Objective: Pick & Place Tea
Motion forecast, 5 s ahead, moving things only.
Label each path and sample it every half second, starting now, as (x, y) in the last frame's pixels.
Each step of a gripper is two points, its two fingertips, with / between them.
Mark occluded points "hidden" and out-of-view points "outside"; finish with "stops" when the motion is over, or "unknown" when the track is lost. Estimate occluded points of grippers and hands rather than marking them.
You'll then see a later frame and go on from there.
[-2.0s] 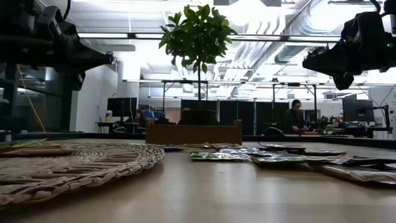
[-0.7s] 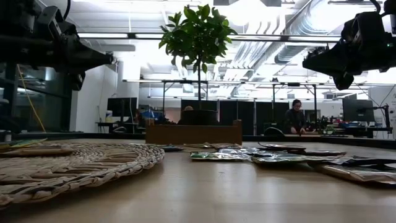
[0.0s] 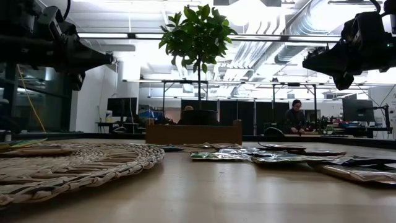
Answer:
robot's left gripper: (110, 65)/(110, 65) (106, 59)/(106, 59) (89, 31)/(89, 31) (81, 29)/(81, 29) (80, 38)/(80, 38) (74, 21)/(74, 21) (56, 46)/(56, 46) (34, 56)/(34, 56) (65, 44)/(65, 44) (32, 67)/(32, 67) outside
robot's right gripper: (303, 64)/(302, 65) (303, 64)/(302, 65) (303, 64)/(302, 65) (303, 64)/(302, 65) (302, 51)/(302, 52) (300, 25)/(300, 25) (238, 11)/(238, 11) (173, 27)/(173, 27) (190, 41)/(190, 41) (173, 45)/(173, 45) (162, 49)/(162, 50)

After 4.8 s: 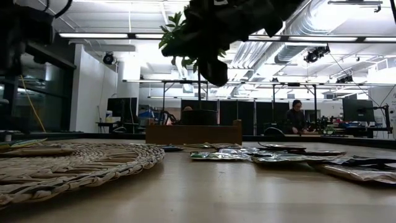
yellow tea packet: (14, 146) (14, 146) (14, 146) (15, 137) (16, 138) (19, 140) (24, 140) (26, 139) (26, 139) (25, 139) (22, 136)
tan tea packet: (37, 152) (37, 152) (37, 152) (45, 149) (43, 150) (46, 151) (62, 151) (71, 151) (73, 151) (73, 151) (70, 151)
round woven placemat: (53, 166) (53, 166) (53, 166) (58, 160) (58, 162) (60, 163) (69, 165) (74, 166) stops
robot's right gripper: (163, 48)/(163, 48) (150, 42)/(150, 42) (136, 41)/(137, 42) (109, 42)/(110, 44) (19, 71)/(36, 104) (27, 104)/(49, 135) (49, 133)/(73, 159) (52, 135)/(74, 157) (50, 131)/(67, 149) (44, 130)/(63, 152) (43, 144)/(58, 161)

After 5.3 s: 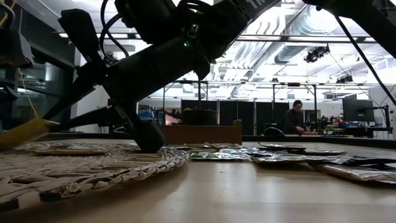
yellow tea packet: (21, 134) (19, 136) (55, 128) (107, 90) (137, 68) hidden hidden hidden hidden hidden hidden
tan tea packet: (70, 151) (69, 151) (105, 149) (126, 148) stops
round woven placemat: (73, 167) (72, 168) (92, 170) (103, 170) stops
green foil tea packet: (220, 156) (220, 156) (235, 154) (246, 152) stops
robot's left gripper: outside outside (8, 122)/(8, 122) (20, 117)/(20, 117) (51, 92)/(51, 92) (99, 35)/(99, 35) outside outside outside outside outside
robot's right gripper: (49, 151)/(55, 157) (56, 158)/(56, 158) (100, 123)/(100, 123) (121, 62)/(121, 62) (183, 55)/(183, 55) (193, 1)/(193, 1) outside outside outside outside outside

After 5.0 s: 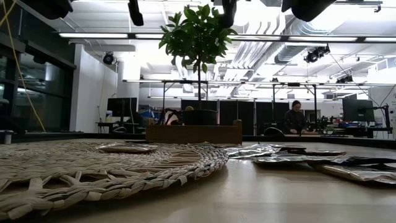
yellow tea packet: hidden hidden (172, 15) (165, 74) (171, 96) (168, 107) (166, 112) hidden hidden hidden hidden
robot's left gripper: outside outside (168, 16)/(168, 16) (165, 71)/(165, 71) (171, 95)/(171, 95) (169, 100)/(169, 100) (168, 105)/(168, 105) (157, 108)/(159, 106) (134, 94)/(134, 91) (117, 104)/(118, 101) (107, 103)/(107, 98)
robot's right gripper: outside outside outside/(217, 2) outside/(237, 9) outside/(237, 11) outside/(239, 14) (236, 2)/(240, 16) (237, 2)/(239, 18) (207, 33)/(212, 46) (188, 65)/(188, 65) (180, 84)/(180, 84)

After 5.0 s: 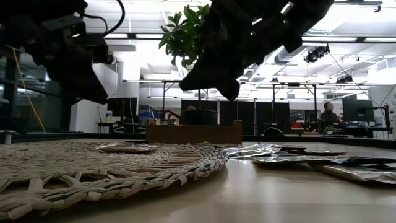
tan tea packet: (126, 148) (126, 148) (126, 148) (126, 148) (126, 148) (119, 147) (115, 147) (114, 148) (114, 148) (114, 148) (122, 134)
round woven placemat: (103, 170) (103, 170) (103, 170) (102, 170) (102, 170) (98, 168) (96, 166) (95, 165) (96, 166) (98, 168) (101, 170)
robot's left gripper: (107, 103)/(107, 98) (103, 110)/(102, 106) (110, 126)/(110, 121) (109, 131)/(110, 127) (110, 130)/(111, 126) (111, 131)/(113, 127) (104, 148)/(112, 138) (114, 150)/(125, 134) (114, 150)/(123, 138) (111, 146)/(112, 146) (112, 141)/(112, 141)
robot's right gripper: (180, 84)/(180, 84) (147, 111)/(147, 111) (142, 122)/(142, 122) (143, 123)/(144, 123) (143, 135)/(143, 135) (141, 164)/(141, 164) (142, 166)/(142, 166) (142, 166)/(142, 166) (143, 166)/(143, 166) (143, 166)/(143, 166) (146, 82)/(146, 82)

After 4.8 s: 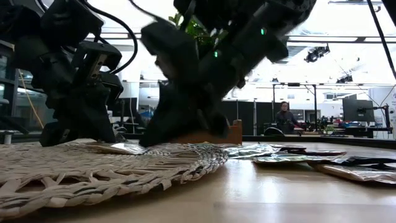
tan tea packet: (117, 148) (131, 113) (163, 84) (177, 93) (190, 103) (196, 109) (194, 111) (193, 114) (192, 116) (192, 119) (192, 120)
robot's left gripper: (113, 145)/(113, 145) (129, 97)/(129, 97) (157, 78)/(157, 78) (176, 77)/(176, 77) (196, 90)/(196, 90) (191, 101)/(191, 101) (188, 107)/(188, 107) (189, 106)/(190, 105) (188, 107)/(191, 104) (181, 111)/(185, 108) (186, 111)/(186, 111)
robot's right gripper: (141, 138)/(141, 138) (202, 68)/(202, 68) (258, 89)/(258, 89) (297, 103)/(297, 103) (314, 98)/(314, 98) (313, 96)/(313, 96) (312, 96)/(312, 96) (311, 96)/(311, 96) (308, 94)/(308, 94) (301, 93)/(301, 93) (296, 94)/(296, 94)

